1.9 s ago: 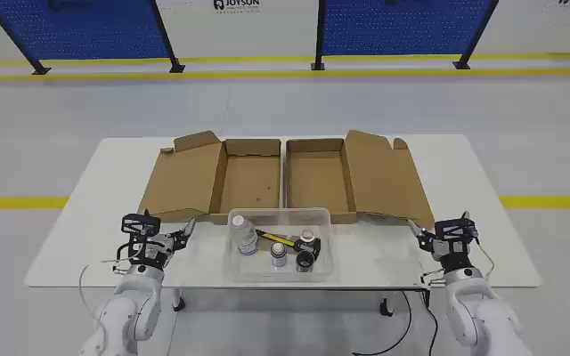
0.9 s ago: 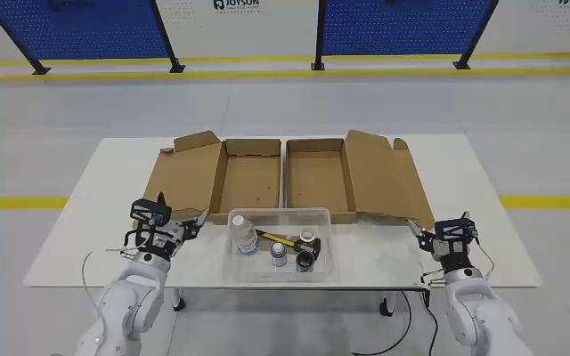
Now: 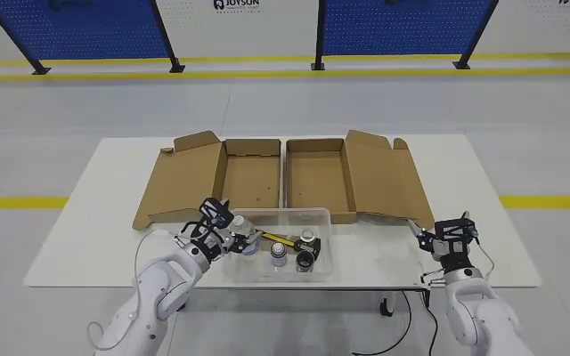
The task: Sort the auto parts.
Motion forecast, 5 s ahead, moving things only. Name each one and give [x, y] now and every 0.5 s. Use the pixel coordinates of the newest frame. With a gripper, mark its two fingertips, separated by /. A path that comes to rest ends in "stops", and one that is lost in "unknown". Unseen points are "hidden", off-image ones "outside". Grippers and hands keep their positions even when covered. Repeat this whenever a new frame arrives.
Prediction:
clear plastic bottle with white cap: [244, 236] [245, 236] [246, 235] [249, 232] [253, 230] [254, 224] [260, 217] [240, 191] [239, 187] [242, 174] [244, 169]
robot's left gripper: [225, 200]/[264, 235] [233, 207]/[268, 239] [234, 212]/[268, 243] [237, 213]/[269, 243] [246, 217]/[264, 233] [247, 212]/[265, 227] [253, 203]/[271, 222] [230, 180]/[253, 194] [227, 175]/[251, 186] [229, 167]/[253, 175] [230, 167]/[252, 172]

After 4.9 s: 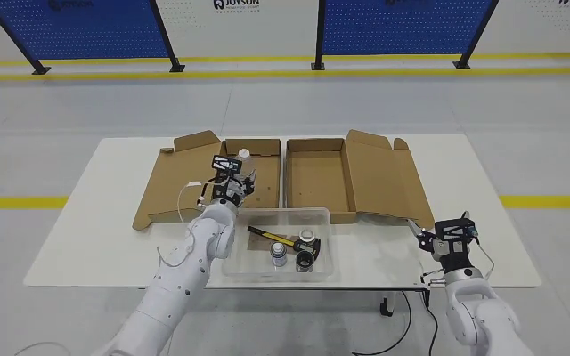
clear plastic bottle with white cap: [245, 168] [238, 174] [235, 178] [233, 182] stops
robot's left gripper: [232, 165]/[255, 171] [224, 170]/[246, 174] [209, 175]/[251, 182] [204, 164]/[252, 174] [251, 191]/[290, 225] [261, 219]/[292, 259] [263, 229]/[291, 265] [269, 232]/[293, 263] [276, 238]/[293, 262] [279, 242]/[291, 259] [280, 241]/[292, 258]

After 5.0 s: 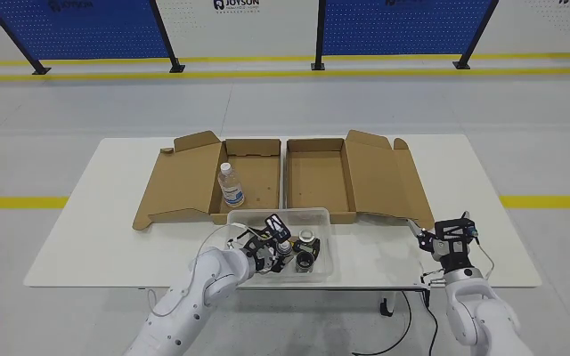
small spray can: [284, 252] [281, 239] [272, 219] [263, 199] [261, 186] [265, 188] [265, 192] [265, 194] [265, 197] stops
robot's left gripper: [280, 241]/[292, 258] [278, 229]/[291, 246] [275, 226]/[288, 242] [256, 187]/[273, 197] [255, 180]/[273, 186] [257, 183]/[275, 189] [258, 187]/[274, 194] [249, 183]/[279, 194] [256, 176]/[289, 194] [283, 225]/[307, 249] [282, 234]/[306, 262]

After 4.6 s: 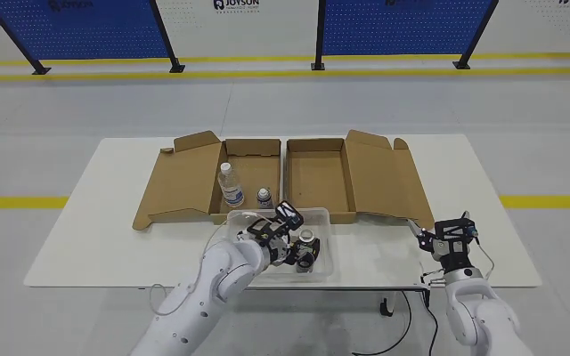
dark cylindrical jar: [305, 262] [303, 262] [302, 262] [300, 262] [302, 262] [302, 261] [302, 254] [296, 259] [287, 266] [277, 265] [268, 264]
robot's left gripper: [284, 229]/[308, 253] [282, 234]/[306, 262] [284, 236]/[303, 259] [289, 242]/[303, 261] [290, 243]/[305, 263] [295, 246]/[304, 258] [300, 246]/[302, 248] [293, 232]/[293, 233] [278, 216]/[299, 238] [252, 210]/[291, 230] [252, 212]/[292, 229]

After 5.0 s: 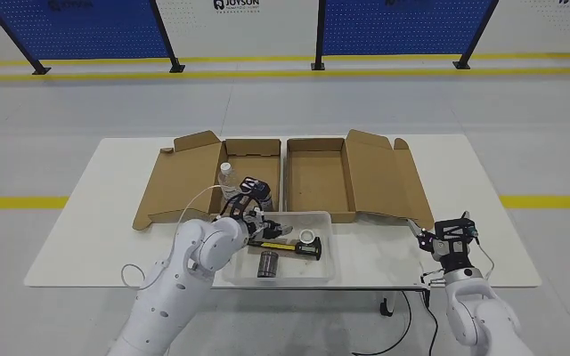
dark cylindrical jar: [268, 264] [269, 265] [270, 265] [270, 265] [268, 265] [266, 264] [267, 258] [266, 253] [269, 253] [265, 233] [256, 212]
robot's left gripper: [252, 212]/[292, 229] [249, 246]/[293, 252] [244, 252]/[288, 260] [252, 256]/[285, 265] [258, 256]/[285, 264] [261, 256]/[280, 262] [260, 248]/[280, 252] [261, 242]/[280, 247] [264, 241]/[283, 246] [259, 221]/[279, 225] [248, 199]/[268, 201]

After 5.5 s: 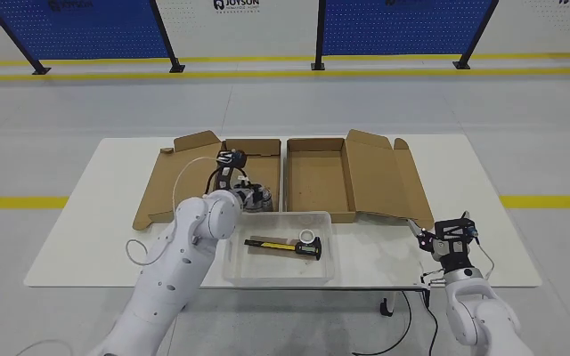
dark cylindrical jar: [253, 200] [251, 195] [248, 196] [247, 196] [246, 197] [248, 198] [246, 204] [245, 207] hidden hidden [245, 209]
robot's left gripper: [244, 187]/[265, 188] [241, 182]/[262, 183] [237, 185]/[257, 185] [236, 186]/[256, 186] [236, 186]/[255, 186] [237, 188]/[256, 188] [228, 187]/[262, 187] [226, 181]/[271, 184] [241, 184]/[287, 199] [254, 200]/[297, 222] [227, 205]/[272, 218]

